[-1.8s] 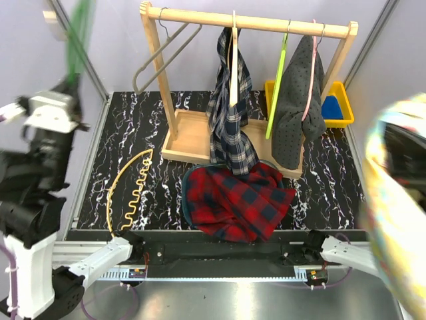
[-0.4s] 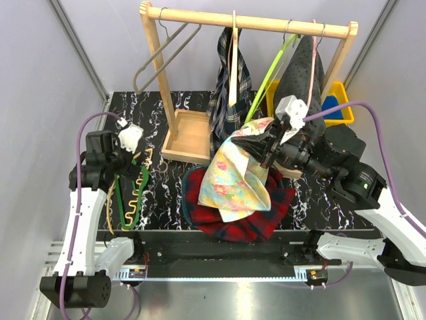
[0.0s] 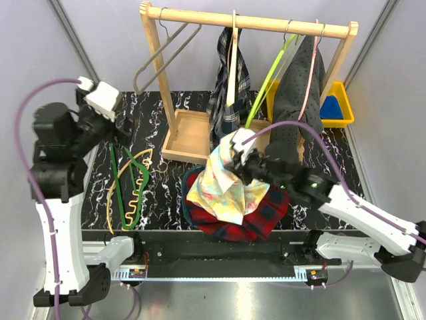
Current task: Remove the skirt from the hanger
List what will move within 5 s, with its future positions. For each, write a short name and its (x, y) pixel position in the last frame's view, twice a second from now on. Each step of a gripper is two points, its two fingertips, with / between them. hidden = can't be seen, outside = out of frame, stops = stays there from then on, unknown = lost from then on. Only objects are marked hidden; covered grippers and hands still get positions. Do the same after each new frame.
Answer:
pastel floral skirt: (228, 181) (227, 187) (226, 191) (228, 189) stops
navy plaid skirt: (230, 105) (230, 104) (231, 104) (231, 104) (233, 98) (238, 95) (238, 95) (236, 95) (219, 96) (170, 117) (168, 151)
beige hanger: (232, 60) (233, 60) (233, 60) (232, 60) (233, 60) (241, 59) (242, 59) (243, 57) (223, 54) (175, 76) (162, 114)
robot's left gripper: (110, 104)/(138, 121) (137, 58)/(163, 77) (210, 50)/(229, 69) (235, 52)/(255, 69) (232, 63)/(237, 67) (230, 62)/(233, 65) (234, 66)/(237, 68) (234, 63)/(236, 66) (212, 55)/(215, 57) (151, 86)/(154, 89) (133, 119)/(135, 123)
robot's right gripper: (227, 165)/(227, 165) (236, 201)/(237, 200) (234, 193)/(253, 180) (250, 180)/(270, 171) (260, 163)/(281, 155) (257, 161)/(279, 152) (263, 159)/(285, 151) (266, 157)/(288, 150) (259, 156)/(281, 149) (249, 142)/(273, 133) (248, 133)/(275, 111)

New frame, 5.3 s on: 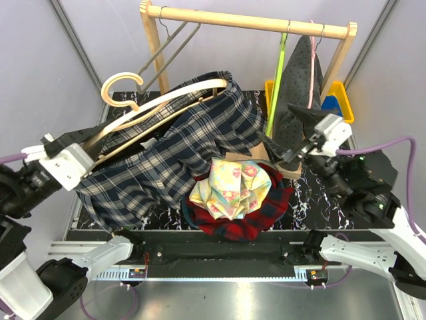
navy plaid skirt: (166, 151) (174, 157) (187, 169) (193, 168) (200, 164) (205, 159) (211, 155) (252, 151) (256, 155) (244, 175) (234, 186)
beige hanger: (150, 120) (153, 123) (159, 123) (173, 122) (187, 102) (185, 70) (183, 39) (78, 65) (107, 134) (131, 166) (134, 167)
lime green hanger: (278, 81) (282, 77) (281, 76) (280, 77) (278, 78) (275, 75) (272, 72) (281, 79) (284, 79) (287, 80) (287, 82)
robot's left gripper: (115, 120)/(119, 124) (108, 118)/(111, 122) (102, 120)/(105, 123) (115, 111)/(118, 114) (132, 86)/(135, 89) (116, 64)/(119, 66) (143, 26)/(145, 28) (45, 71)/(48, 72) (96, 154)/(98, 154) (114, 180)/(115, 180) (109, 166)/(117, 168)
robot's right gripper: (255, 130)/(284, 105) (236, 127)/(261, 95) (240, 138)/(262, 102) (239, 137)/(239, 137) (270, 139)/(270, 139) (262, 134)/(262, 134) (213, 99)/(213, 99) (278, 70)/(278, 70) (269, 91)/(269, 91) (254, 122)/(254, 122) (241, 156)/(241, 156)

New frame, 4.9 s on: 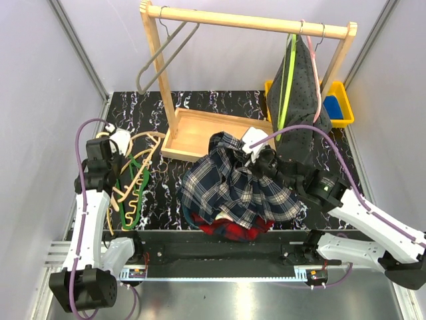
lime green hanger: (287, 82) (290, 81) (290, 82) (291, 78) (277, 60) (272, 53) (278, 83) (271, 80) (267, 75) (269, 75) (273, 79)
robot's left gripper: (110, 167)/(114, 168) (104, 158)/(128, 166) (90, 69)/(121, 82) (146, 49)/(173, 71) (160, 51)/(185, 71) (155, 52)/(182, 72) (155, 56)/(182, 76) (151, 58)/(179, 78) (148, 61)/(176, 81) stops
robot's right gripper: (241, 155)/(241, 155) (234, 176)/(234, 176) (217, 193)/(227, 183) (219, 160)/(237, 145) (231, 111)/(250, 88) (254, 84)/(284, 72) (310, 57)/(347, 58) (310, 66)/(341, 70) (299, 60)/(319, 62) (307, 69)/(308, 69) (314, 74)/(314, 74)

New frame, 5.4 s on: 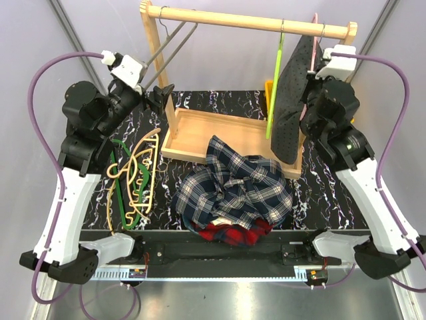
gray dotted skirt: (295, 100) (286, 98) (281, 104) (290, 109) (288, 105) (287, 98) (288, 89) (289, 85) (289, 104) (286, 139) (265, 165)
pink hanger: (311, 67) (303, 64) (302, 67) (305, 70) (304, 68) (304, 65) (306, 61) (305, 57) (301, 77) (294, 114) (275, 147)
lime green hanger: (276, 81) (269, 79) (265, 77) (264, 72) (269, 78) (273, 79) (276, 79) (275, 79) (272, 80) (267, 81) (245, 75)
robot's left gripper: (145, 64)/(173, 84) (139, 67)/(169, 88) (139, 67)/(169, 89) (140, 68)/(169, 90) (138, 71)/(168, 92) (137, 70)/(167, 90) (136, 69)/(166, 90) (136, 69)/(166, 90) (137, 70)/(166, 90) (140, 66)/(170, 86) (144, 50)/(173, 71)
robot's right gripper: (317, 75)/(317, 75) (304, 86)/(309, 87) (302, 72)/(335, 81) (295, 64)/(326, 73) (302, 71)/(305, 72) (305, 72)/(307, 72) (305, 78)/(305, 78) (304, 77)/(304, 77) (316, 75)/(316, 75) (302, 126)/(302, 126) (285, 171)/(285, 171)

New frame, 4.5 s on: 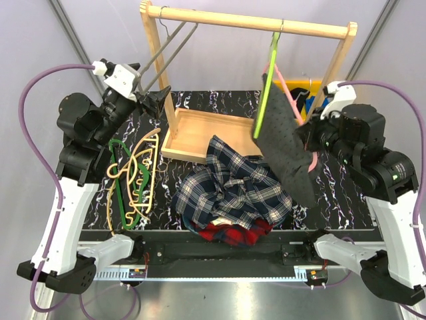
gray dotted skirt: (286, 140) (265, 166) (259, 183) (248, 144) (241, 118) (243, 123) (245, 124) (236, 119) (207, 105) (153, 100) (197, 135)
pink hanger: (294, 115) (275, 147) (273, 159) (275, 113) (273, 86) (272, 91) (272, 91) (272, 94) (286, 106) (334, 98) (347, 84)
lime green hanger: (267, 81) (245, 75) (249, 66) (251, 68) (247, 70) (247, 68) (246, 71) (247, 71) (246, 73) (236, 72) (244, 71)
gray-brown hanger: (166, 55) (166, 55) (166, 55) (166, 55) (166, 55) (166, 55) (166, 55) (166, 55) (166, 55) (167, 54) (175, 49)
robot's left gripper: (141, 65)/(170, 86) (144, 49)/(174, 70) (146, 38)/(176, 60) (164, 44)/(189, 69) (174, 46)/(186, 72) (190, 71)/(190, 91) (205, 88)/(203, 111) (213, 101)/(213, 101) (160, 62)/(160, 63) (166, 57)/(166, 58) (205, 83)/(205, 83)
robot's right gripper: (299, 130)/(299, 130) (284, 174)/(284, 174) (289, 191)/(289, 191) (301, 127)/(301, 127) (292, 115)/(292, 115) (296, 122)/(296, 122) (294, 121)/(294, 121) (292, 119)/(292, 119) (305, 129)/(305, 129) (339, 126)/(339, 126) (340, 124)/(340, 124)

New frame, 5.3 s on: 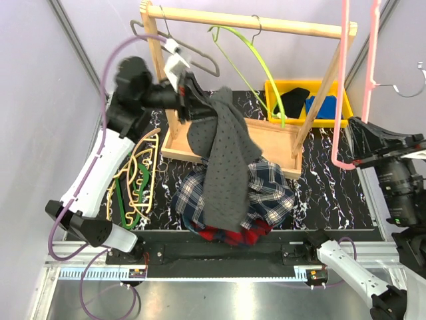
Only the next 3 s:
gray dotted skirt: (225, 155) (222, 188) (219, 187) stops
pink hanger: (359, 73) (353, 67) (282, 74) (206, 97) (154, 133) (138, 151) (146, 170)
gray-brown hanger: (174, 47) (170, 51) (168, 54) stops
robot's left gripper: (224, 113)/(224, 113) (225, 161)/(223, 186) (200, 136)/(202, 166) (147, 97)/(167, 124) (79, 80)/(117, 90) (105, 84)/(135, 92) (108, 85)/(137, 94)
robot's right gripper: (353, 116)/(353, 116) (349, 106)/(349, 106) (290, 103)/(290, 103) (241, 106)/(241, 106) (173, 140)/(173, 140) (148, 153)/(148, 153) (145, 163)/(156, 153)

